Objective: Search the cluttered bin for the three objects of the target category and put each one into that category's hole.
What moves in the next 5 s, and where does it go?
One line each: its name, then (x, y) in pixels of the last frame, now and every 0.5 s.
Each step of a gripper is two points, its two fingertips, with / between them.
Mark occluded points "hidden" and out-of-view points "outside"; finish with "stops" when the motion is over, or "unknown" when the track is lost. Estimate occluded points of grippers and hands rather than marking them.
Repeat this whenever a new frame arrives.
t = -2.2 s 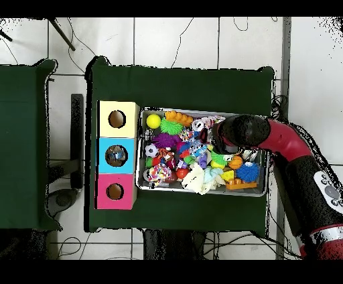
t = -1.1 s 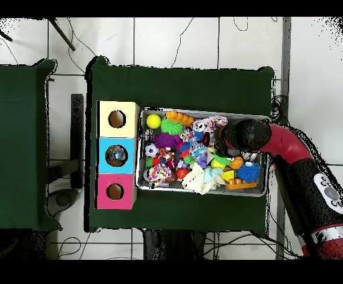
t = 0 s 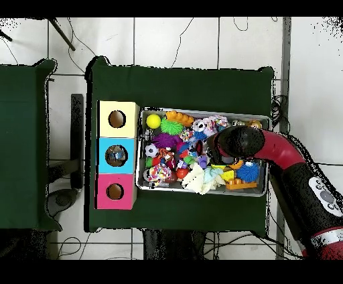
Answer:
crumpled patterned plastic bag: (194, 148) (192, 149) (191, 148) (189, 146) (186, 146) (183, 146) (183, 145) stops
blue spiky ball: (200, 137) (200, 138) (200, 138) (200, 140) (198, 146) (198, 147) (198, 146) hidden hidden (200, 139) (200, 139)
gripper: (195, 150)/(204, 150) (189, 155)/(198, 155) (186, 151)/(195, 151) (188, 140)/(197, 140) (190, 137)/(200, 137) (198, 134)/(198, 134) (194, 133)/(198, 133) (186, 136)/(196, 136) (193, 140)/(203, 141) (197, 146)/(207, 147) (191, 153)/(200, 154)

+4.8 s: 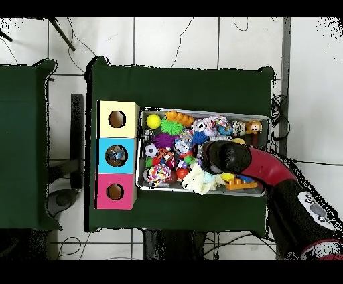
gripper: (194, 151)/(204, 152) (186, 154)/(196, 156) (182, 152)/(191, 154) (180, 143)/(189, 146) (185, 133)/(193, 137) (186, 130)/(194, 135) (178, 134)/(187, 138) (178, 138)/(187, 142) (179, 144)/(188, 148) (177, 148)/(187, 151) (184, 143)/(194, 146)

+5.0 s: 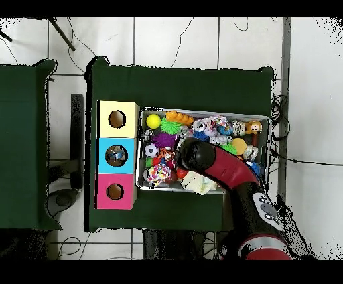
gripper: (183, 144)/(192, 147) (189, 136)/(199, 140) (193, 131)/(202, 134) (195, 132)/(204, 136) (194, 132)/(203, 136) (194, 131)/(204, 136) (193, 130)/(202, 134) (188, 129)/(197, 133) (185, 127)/(194, 130) (185, 127)/(195, 131) (185, 133)/(195, 137)

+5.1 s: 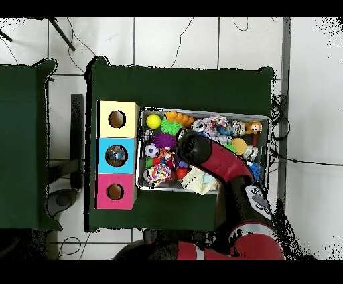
gripper: (186, 134)/(195, 138) (185, 133)/(194, 137) (183, 132)/(192, 136) (181, 131)/(191, 135) (180, 130)/(190, 134) (180, 131)/(190, 134) (181, 129)/(191, 132) (183, 128)/(192, 131) (186, 129)/(189, 130) (187, 128)/(187, 128) (186, 128)/(186, 128)

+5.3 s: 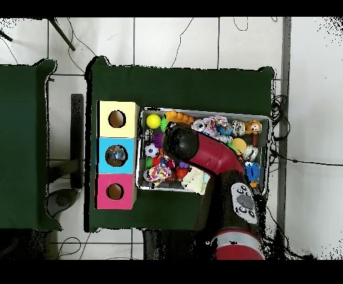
gripper: (184, 128)/(184, 128) (186, 123)/(186, 123) (190, 130)/(190, 130) (189, 140)/(199, 143) (188, 146)/(198, 149) (181, 146)/(191, 149) (177, 149)/(187, 151) (176, 151)/(186, 154) (177, 150)/(186, 153) (177, 148)/(187, 150) (175, 141)/(185, 144)

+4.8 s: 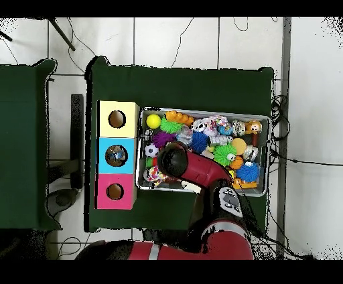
crumpled patterned plastic bag: (185, 135) (186, 132) (186, 131) (190, 130) (195, 127) (199, 127) stops
purple spiky ball: (164, 139) (165, 137) (165, 137) (167, 137) (169, 139) (169, 141) (170, 141) (171, 141) (170, 141) (167, 142) (165, 142)
gripper: (176, 144)/(186, 146) (176, 140)/(186, 142) (176, 139)/(186, 141) (183, 138)/(193, 140) (192, 131)/(203, 133) (198, 127)/(208, 129) (200, 126)/(210, 128) (198, 137)/(207, 141) (189, 138)/(198, 142) (174, 140)/(184, 143) (166, 143)/(176, 146)

